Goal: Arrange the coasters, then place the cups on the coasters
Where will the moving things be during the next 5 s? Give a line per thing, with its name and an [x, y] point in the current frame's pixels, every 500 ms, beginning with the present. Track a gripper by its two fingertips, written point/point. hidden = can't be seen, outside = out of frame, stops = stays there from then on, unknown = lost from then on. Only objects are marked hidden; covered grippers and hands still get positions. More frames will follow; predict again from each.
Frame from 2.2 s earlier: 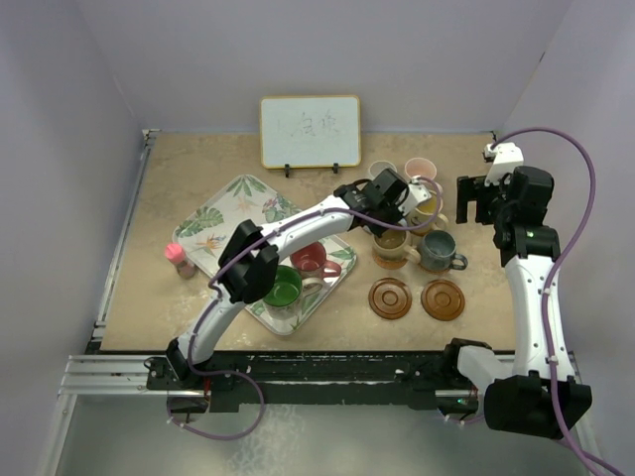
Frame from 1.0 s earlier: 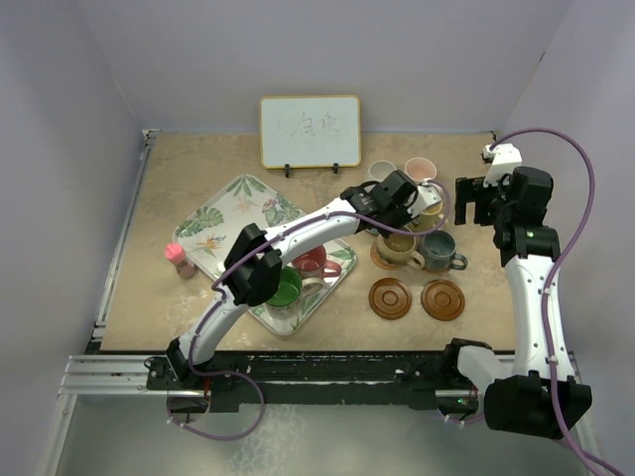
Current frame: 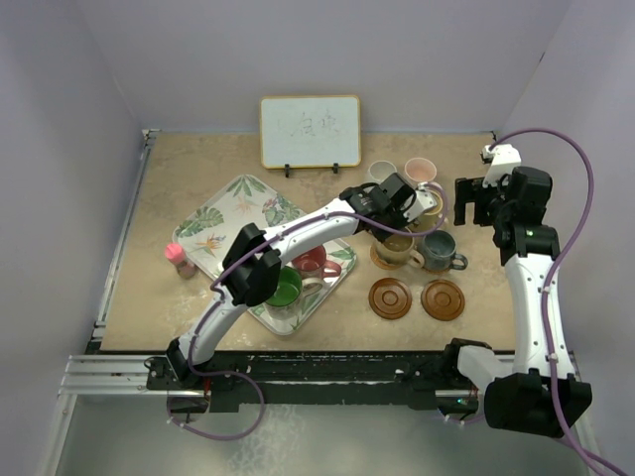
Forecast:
robot's left gripper: [384, 229]/[388, 235] [382, 229]/[385, 233] [383, 224]/[387, 231] [382, 222]/[389, 235] [401, 222]/[405, 246] [401, 244]/[402, 258] [399, 256]/[399, 263] [398, 261]/[398, 264] [396, 260]/[396, 262] [389, 263]/[389, 265] [390, 262]/[390, 264]

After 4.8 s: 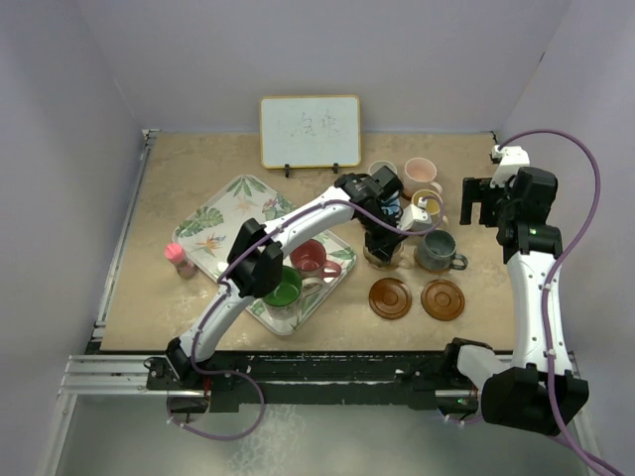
robot's left gripper: [390, 262]/[390, 264] [391, 262]/[391, 264] [392, 259]/[393, 265] [387, 245]/[388, 261] [326, 215]/[332, 239] [296, 224]/[307, 244] [290, 236]/[300, 255] [272, 262]/[280, 282] [273, 273]/[277, 282] [267, 274]/[272, 287] [267, 279]/[268, 283]
robot's right gripper: [465, 206]/[505, 204] [465, 206]/[506, 204] [465, 207]/[506, 204] [466, 207]/[507, 204] [464, 207]/[504, 201] [458, 208]/[497, 200] [456, 209]/[494, 200] [454, 210]/[491, 201] stops

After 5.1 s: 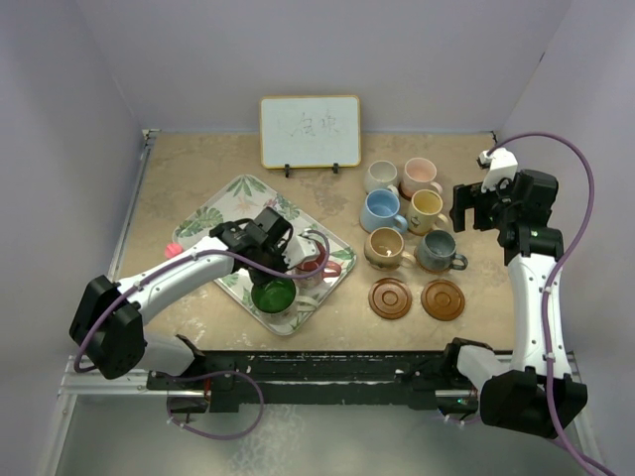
floral mug with green interior: [278, 300] [284, 281] [291, 262] [322, 246] [352, 239] [364, 244] [366, 247] [367, 251] [370, 256] [384, 268] [409, 272]
robot's left gripper: [267, 279]/[269, 282] [260, 273]/[261, 276] [279, 245]/[280, 248] [326, 222]/[327, 225] [348, 214]/[350, 217] [357, 220]/[358, 223] [360, 225]/[362, 228] [364, 228]/[365, 231] [363, 228]/[364, 231] [362, 208]/[367, 223] [348, 197]/[355, 215]
robot's right gripper: [452, 212]/[489, 203] [444, 213]/[478, 202] [416, 230]/[439, 207] [413, 254]/[430, 228] [400, 265]/[411, 240] [395, 263]/[404, 241] [392, 264]/[399, 243] [389, 264]/[393, 248] [390, 261]/[391, 256] [406, 280]/[408, 275] [430, 287]/[432, 282]

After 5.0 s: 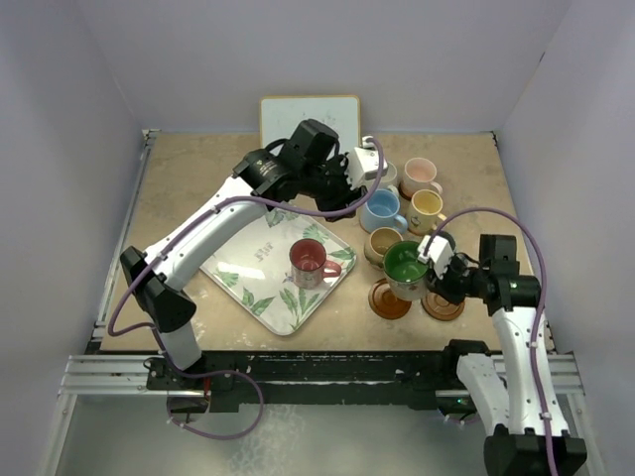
floral mug with green interior: [408, 271] [425, 282] [434, 285] [439, 287] [441, 286] [447, 287] stops
robot's left gripper: [348, 197]/[355, 214] [344, 200]/[351, 218] [344, 201]/[351, 218] [345, 201]/[351, 219] [345, 202]/[351, 219] [346, 205]/[352, 222] [346, 208]/[352, 224] stops
robot's right gripper: [429, 285]/[431, 281] [446, 295]/[448, 291] [457, 299]/[460, 295] [458, 301]/[461, 297] [459, 298]/[461, 294] [463, 301]/[465, 297] [460, 305]/[461, 301] [461, 306]/[464, 301] stops

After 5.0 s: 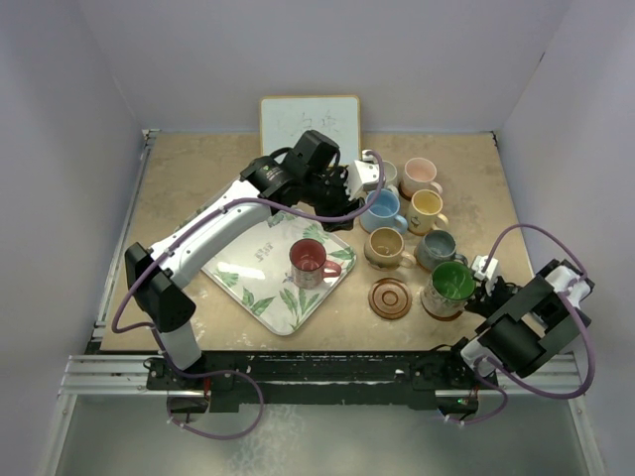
pink mug with red interior: [311, 264] [311, 264] [311, 264] [311, 264] [311, 264] [311, 264] [318, 267] [342, 272] [369, 275] [389, 282] [396, 290]
robot's left gripper: [347, 210]/[353, 227] [346, 212]/[351, 229] [324, 218]/[330, 234] [292, 227]/[301, 241] [296, 233]/[305, 247] [299, 245]/[305, 255] [303, 249]/[304, 252] [326, 241]/[327, 244] [366, 250]/[367, 252] [383, 263]/[384, 266] [389, 271]/[390, 273]
robot's right gripper: [465, 304]/[467, 300] [465, 307]/[469, 299] [468, 317]/[481, 294] [471, 299]/[492, 273] [447, 255]/[468, 236] [431, 228]/[453, 213] [432, 228]/[454, 216] [436, 228]/[461, 217] [442, 228]/[472, 219] stops

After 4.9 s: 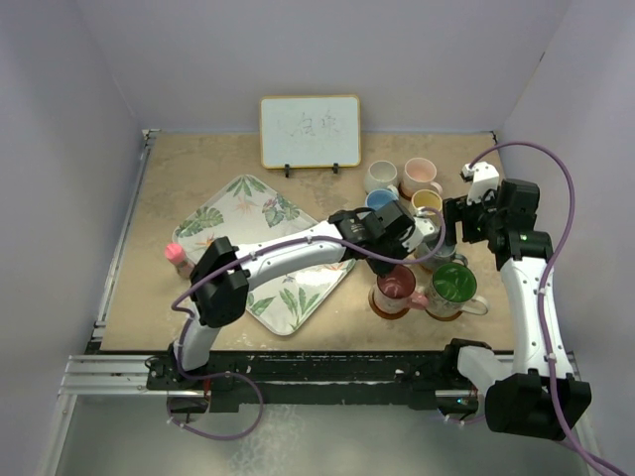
robot's left gripper: [389, 269]/[391, 271] [389, 271]/[390, 273] [389, 271]/[391, 274] [392, 268]/[397, 274] [388, 246]/[396, 260] [305, 177]/[331, 200] [190, 147]/[233, 155] [157, 169]/[201, 174] [153, 171]/[198, 175] [151, 172]/[197, 177] [156, 173]/[201, 180]
robot's right gripper: [443, 228]/[474, 219] [442, 229]/[473, 220] [443, 229]/[474, 220] [443, 229]/[474, 221] [446, 229]/[479, 221] [453, 214]/[489, 205] [451, 201]/[489, 192] [450, 206]/[490, 201] [463, 209]/[508, 202] stops

